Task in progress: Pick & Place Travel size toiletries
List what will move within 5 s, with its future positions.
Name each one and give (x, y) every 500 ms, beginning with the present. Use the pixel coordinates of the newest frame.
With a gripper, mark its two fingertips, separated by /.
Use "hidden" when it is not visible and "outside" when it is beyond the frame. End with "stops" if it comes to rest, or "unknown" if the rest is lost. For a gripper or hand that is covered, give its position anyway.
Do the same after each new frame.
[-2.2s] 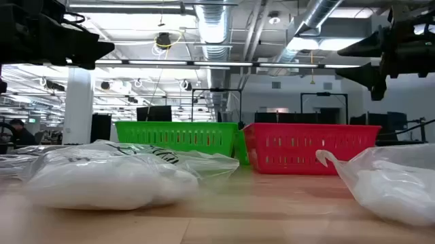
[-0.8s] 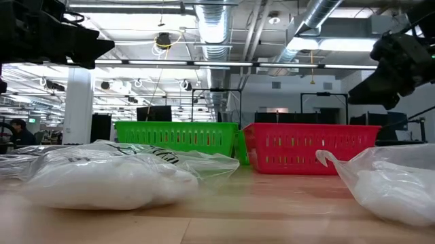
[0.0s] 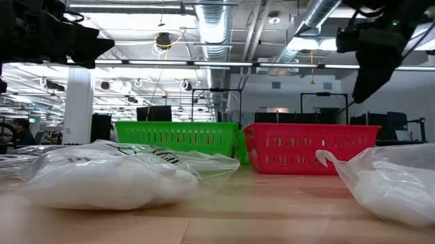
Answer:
dark cylindrical can: hidden hidden hidden hidden hidden hidden (364, 106) (330, 75) (318, 101) (317, 124) (316, 144)
robot's right gripper: (353, 100)/(355, 104) (366, 132)/(366, 131) (367, 151)/(366, 146) (367, 173)/(362, 164) (365, 170)/(361, 163) (372, 160)/(364, 153) (353, 115)/(345, 113) (307, 80)/(302, 86) (297, 113)/(292, 114) (294, 115)/(290, 116) (294, 115)/(289, 116)

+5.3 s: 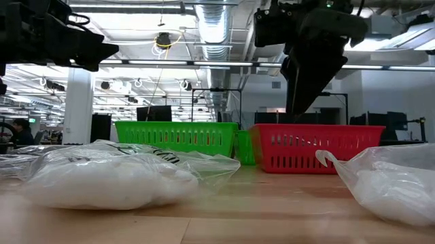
clear bag of cotton pads: (396, 184) (396, 184) (396, 184) (396, 184) (396, 184) (395, 184) (393, 171) (391, 154) (389, 131) (384, 86) (362, 70)
robot's right gripper: (296, 114)/(290, 116) (318, 86)/(299, 101) outside/(361, 52) outside/(386, 75) outside/(399, 113) outside/(399, 142) (432, 180)/(389, 178) (407, 177)/(404, 177) (407, 106)/(407, 106) (386, 72)/(386, 72) (328, 66)/(328, 66)

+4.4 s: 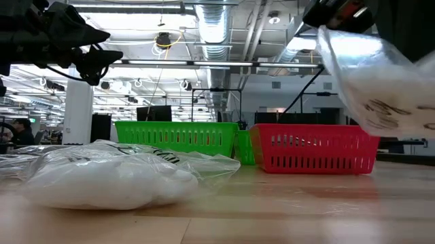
clear bag of cotton pads: (387, 90) (370, 68) (330, 78) (289, 88) (285, 104) (281, 119) (277, 131) hidden hidden hidden hidden
robot's right gripper: (393, 69)/(393, 69) (339, 61)/(339, 61) (301, 80)/(301, 80) (277, 80)/(277, 80) (264, 94)/(264, 94) (274, 114)/(274, 114) (275, 118)/(275, 118) (276, 118)/(275, 118) (264, 90)/(264, 91) (279, 89)/(280, 91) (320, 112)/(321, 113)

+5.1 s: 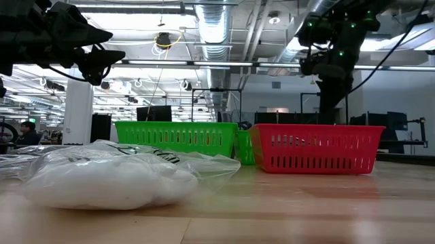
clear bag of white cotton: hidden hidden hidden hidden hidden hidden hidden (328, 111) (312, 89) (291, 75) (279, 83)
robot's right gripper: (321, 115)/(323, 115) (324, 130)/(328, 130) (323, 143)/(327, 141) (319, 143)/(323, 141) (327, 152)/(331, 149) (330, 151)/(330, 151) (336, 141)/(336, 141) (328, 112)/(328, 112) (308, 84)/(308, 84) (289, 71)/(289, 71) (278, 88)/(278, 88)

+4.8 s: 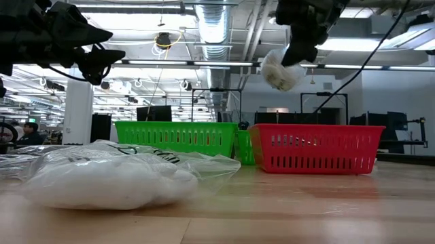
clear bag of white cotton: (283, 69) (274, 103) hidden hidden hidden hidden hidden hidden hidden hidden hidden
robot's right gripper: (282, 69)/(282, 69) (269, 106)/(269, 106) (270, 109)/(270, 110) (270, 108)/(270, 110) (289, 117)/(290, 119) (306, 117)/(308, 119) (332, 133)/(335, 134) (334, 133)/(337, 134) (343, 147)/(346, 148) (337, 149)/(341, 150) (333, 149)/(337, 149)

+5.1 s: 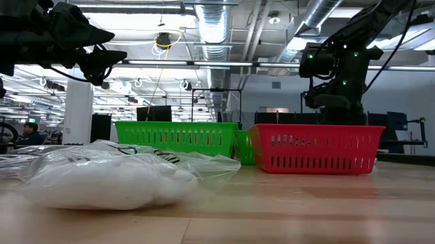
small clear toiletry packet: hidden hidden hidden hidden hidden (360, 160) (359, 159) (357, 158) (349, 147) (312, 98) (274, 50)
robot's left gripper: (126, 55)/(115, 39) (126, 56)/(115, 40) (126, 56)/(115, 40) (126, 55)/(115, 40) (126, 55)/(115, 40) (126, 56)/(115, 40) (126, 56)/(115, 40) (126, 55)/(115, 40) (126, 55)/(115, 37) (130, 42)/(118, 23) (150, 33)/(139, 13)
robot's right gripper: (332, 148)/(336, 149) (333, 149)/(337, 149) (336, 149)/(340, 150) (332, 148)/(337, 149) (329, 148)/(338, 149) (346, 164)/(355, 163) (345, 164)/(351, 164) (346, 164)/(348, 163) (341, 152)/(343, 152) (299, 105)/(301, 106) (260, 55)/(260, 57)

